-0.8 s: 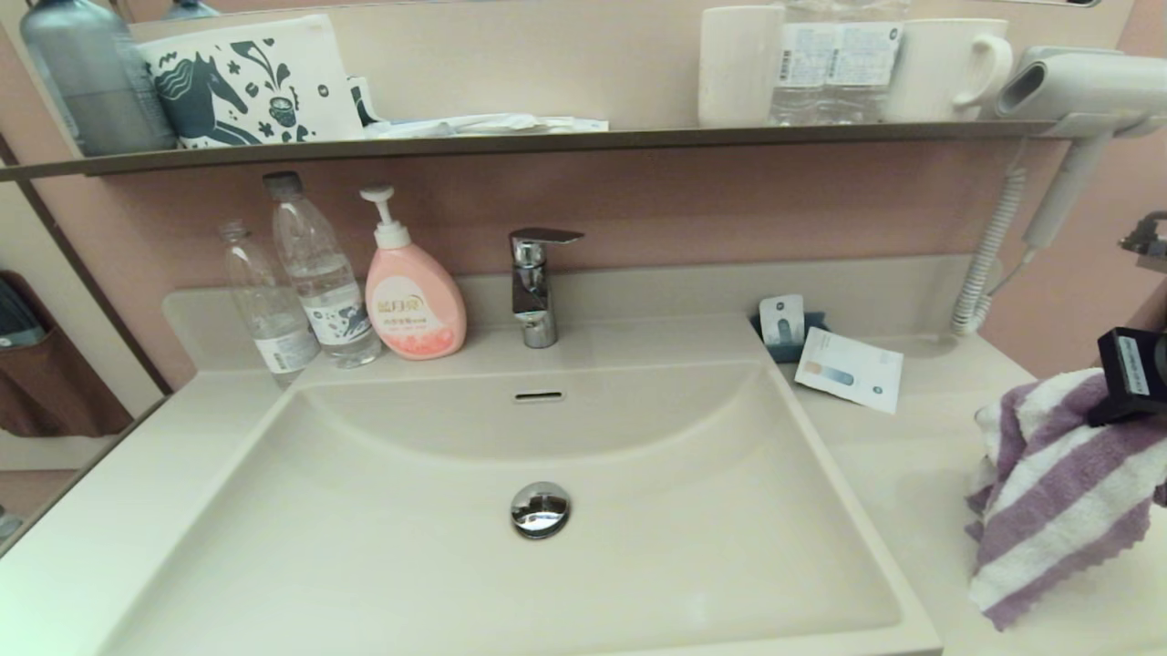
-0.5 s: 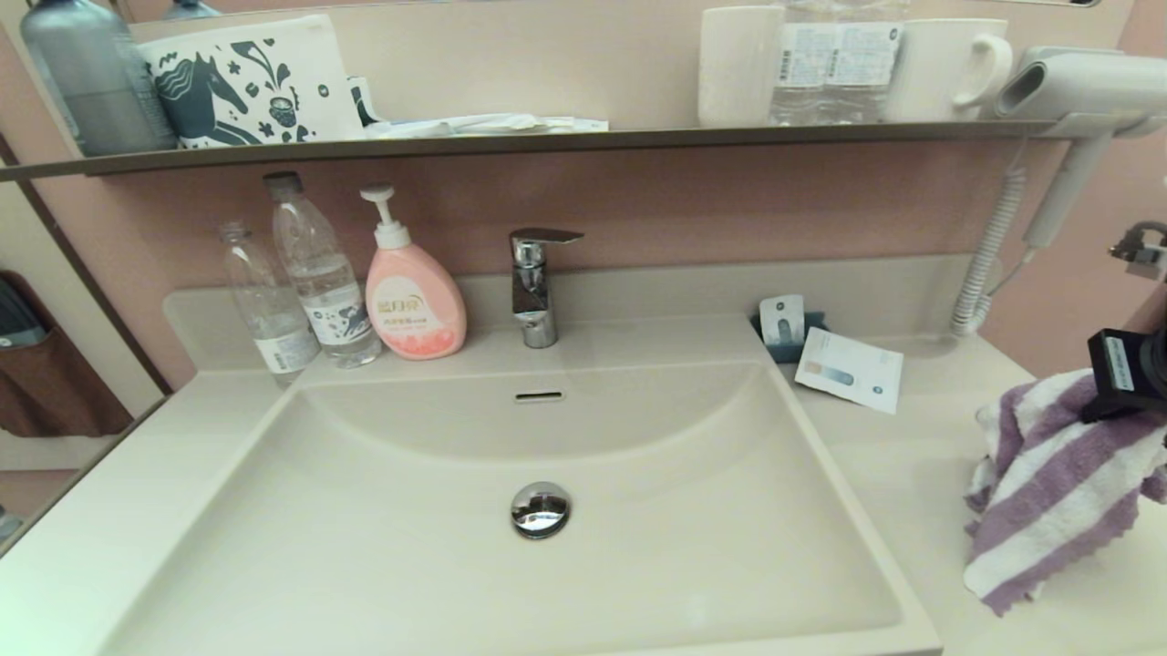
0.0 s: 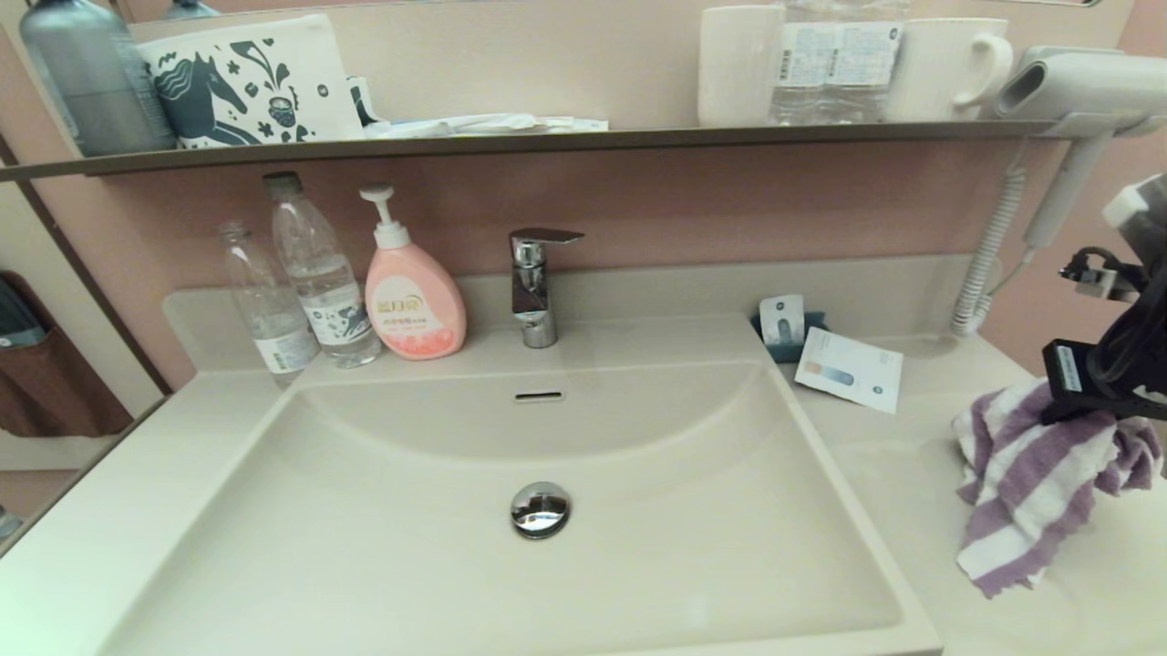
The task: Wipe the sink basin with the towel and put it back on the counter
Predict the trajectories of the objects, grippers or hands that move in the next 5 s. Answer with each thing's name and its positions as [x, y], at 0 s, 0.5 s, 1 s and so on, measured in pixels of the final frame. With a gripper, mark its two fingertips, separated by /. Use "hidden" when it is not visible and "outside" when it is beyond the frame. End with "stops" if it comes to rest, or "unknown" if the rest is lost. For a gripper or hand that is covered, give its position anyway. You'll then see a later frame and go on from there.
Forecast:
robot's right gripper: [1041, 411]/[1054, 413] [1023, 411]/[1035, 413] [1016, 412]/[1038, 415] [1002, 395]/[1087, 409] [1044, 366]/[1134, 380] outside outside outside stops

